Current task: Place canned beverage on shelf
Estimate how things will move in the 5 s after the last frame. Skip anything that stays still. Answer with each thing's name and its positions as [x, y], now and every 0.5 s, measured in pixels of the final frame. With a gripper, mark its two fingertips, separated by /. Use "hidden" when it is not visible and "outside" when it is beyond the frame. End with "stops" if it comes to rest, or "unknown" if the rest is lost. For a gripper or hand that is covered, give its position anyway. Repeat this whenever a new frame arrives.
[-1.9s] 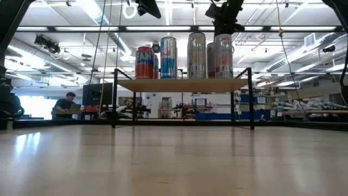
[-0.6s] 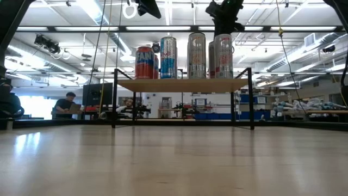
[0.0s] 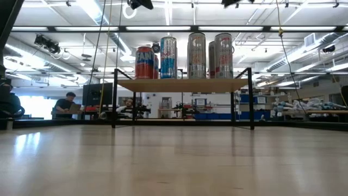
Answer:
robot's left gripper: [152, 9]/[152, 9] outside outside [88, 1]/[88, 0] [89, 35]/[89, 35] [93, 48]/[93, 48] [97, 64]/[97, 64] [97, 76]/[97, 76] [95, 76]/[95, 76] [94, 78]/[94, 78] [93, 91]/[92, 91]
robot's right gripper: [221, 6]/[223, 9] outside outside outside/[240, 4] [241, 26]/[241, 30] [247, 36]/[246, 41] [247, 54]/[247, 58] [249, 66]/[249, 70] [253, 77]/[252, 80] [255, 79]/[254, 82] [258, 96]/[258, 98]

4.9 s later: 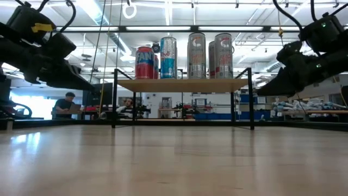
robot's left gripper: [92, 91]/[92, 91] [94, 88]/[94, 88] [95, 87]/[95, 87] [94, 80]/[94, 80] [84, 47]/[83, 47] [83, 39]/[82, 39] [83, 41]/[82, 41] [82, 40]/[82, 40] [79, 38]/[79, 38] stops
robot's right gripper: [256, 92]/[257, 94] [259, 98]/[259, 100] [259, 98]/[259, 100] [258, 68]/[258, 72] [265, 45]/[263, 50] [270, 36]/[267, 42] stops

